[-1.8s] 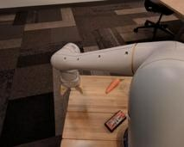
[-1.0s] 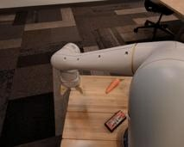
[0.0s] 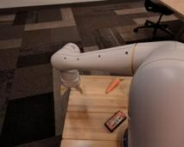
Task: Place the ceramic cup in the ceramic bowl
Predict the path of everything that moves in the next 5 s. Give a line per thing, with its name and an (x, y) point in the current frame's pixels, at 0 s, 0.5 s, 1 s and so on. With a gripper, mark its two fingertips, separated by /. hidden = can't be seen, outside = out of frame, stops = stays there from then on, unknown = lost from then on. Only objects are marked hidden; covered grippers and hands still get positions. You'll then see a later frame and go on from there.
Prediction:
robot's right gripper: (65, 96)/(82, 94) (65, 96)/(82, 94) (66, 95)/(84, 94) (81, 92)/(99, 92) (91, 90)/(108, 90) (91, 90)/(108, 90) (104, 87)/(121, 85) (118, 88)/(130, 79) (120, 87)/(130, 76) (123, 88)/(133, 77) (129, 90)/(138, 79)

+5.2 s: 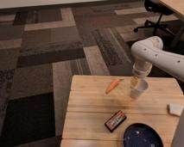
pale lavender cup: (139, 89) (139, 88) (139, 88) (139, 88) (140, 86) (140, 86) (140, 86) (140, 87) (140, 86) (136, 87) (129, 90)
robot's right gripper: (131, 90)/(140, 79) (132, 89)/(139, 78) (131, 88)/(138, 76) (132, 88)/(138, 76) (133, 88)/(139, 77) (133, 88)/(139, 77) (133, 89)/(139, 78) (133, 90)/(139, 79) (133, 90)/(138, 81) (135, 84)/(136, 83) (123, 87)/(123, 86)

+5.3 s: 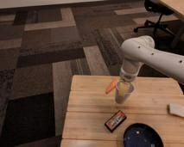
pale lavender cup: (124, 92) (124, 92) (130, 103) (136, 112) (139, 116) (143, 125) (148, 135) (152, 138) (152, 138) (152, 139) (149, 137)
robot's right gripper: (120, 91)/(121, 90) (120, 91)/(121, 90) (125, 101)/(125, 100) (134, 113)/(134, 111) (134, 114)/(134, 113) (137, 124)/(137, 122) (144, 133)/(145, 131) (147, 136)/(147, 135) (148, 140)/(148, 138) (147, 137)/(147, 135) (143, 136)/(143, 134)

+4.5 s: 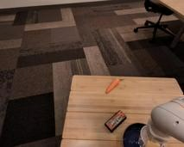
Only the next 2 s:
pale lavender cup: (152, 139) (149, 137) (148, 138) (148, 138) (147, 139)
robot's right gripper: (147, 137)/(147, 135) (143, 136)/(143, 134) (140, 137)/(140, 135) (141, 140)/(141, 138) outside/(142, 130)

